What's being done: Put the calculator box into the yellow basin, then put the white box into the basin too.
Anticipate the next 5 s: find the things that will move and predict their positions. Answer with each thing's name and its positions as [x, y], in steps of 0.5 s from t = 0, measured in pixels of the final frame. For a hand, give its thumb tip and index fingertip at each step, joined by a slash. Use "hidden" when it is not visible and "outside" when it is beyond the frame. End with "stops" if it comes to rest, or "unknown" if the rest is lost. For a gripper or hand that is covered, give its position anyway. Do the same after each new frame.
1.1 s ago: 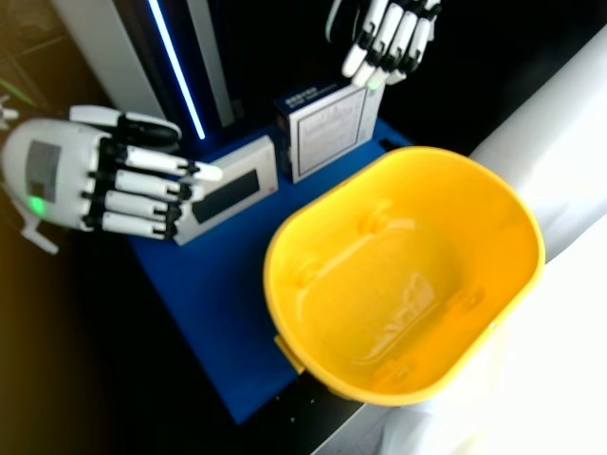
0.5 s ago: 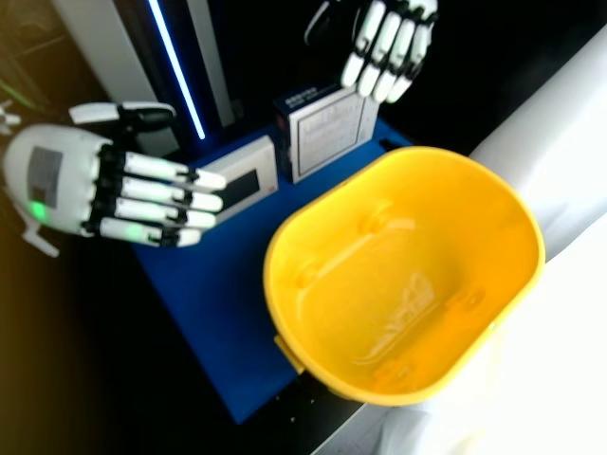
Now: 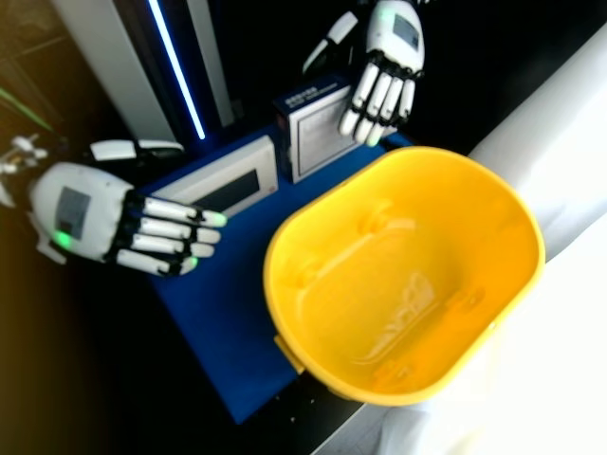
dark blue and white calculator box: [328, 126] [328, 124] [352, 114] [388, 95] [424, 76] [455, 148] [466, 241] [448, 272] [427, 285] stops
white box with dark panel: [218, 190] [218, 186] [219, 185] [222, 186] [225, 187] [228, 185] [233, 178] [237, 157] [235, 113] [226, 69] [218, 49]
left robot hand: [182, 149]/[226, 220] [186, 168]/[226, 215] [186, 181]/[224, 209] [189, 184]/[225, 213] [191, 187]/[227, 216] [197, 186]/[232, 213] [203, 182]/[239, 207] [202, 168]/[242, 190] [189, 129]/[236, 147] [173, 78]/[225, 95] [155, 50]/[214, 72]
right robot hand: [304, 72]/[344, 132] [307, 80]/[337, 132] [334, 70]/[367, 107] [374, 46]/[420, 71] [415, 23]/[474, 35] [446, 88]/[501, 118] [465, 173]/[529, 230] [469, 169]/[580, 230] [480, 146]/[605, 198] [499, 171]/[605, 220] [491, 197]/[596, 253]

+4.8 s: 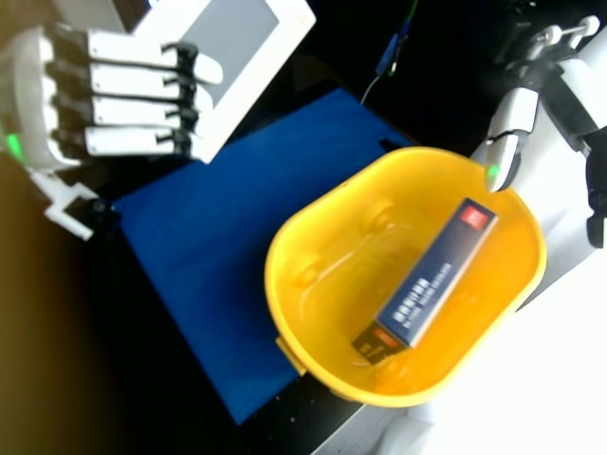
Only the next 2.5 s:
dark blue and white calculator box: [425, 283] [425, 283] [425, 283] [431, 293] [438, 302] [443, 309]
white box with dark panel: [221, 51] [214, 45] [275, 34] [336, 115] [397, 197] [446, 262]
left robot hand: [163, 55]/[221, 72] [142, 43]/[203, 71] [209, 28]/[280, 63] [210, 49]/[326, 57] [212, 70]/[371, 52] [213, 87]/[408, 47]
right robot hand: [493, 190]/[601, 246] [488, 208]/[589, 265] [492, 206]/[591, 264] [513, 176]/[597, 232] [533, 147]/[602, 201] [549, 123]/[605, 175]

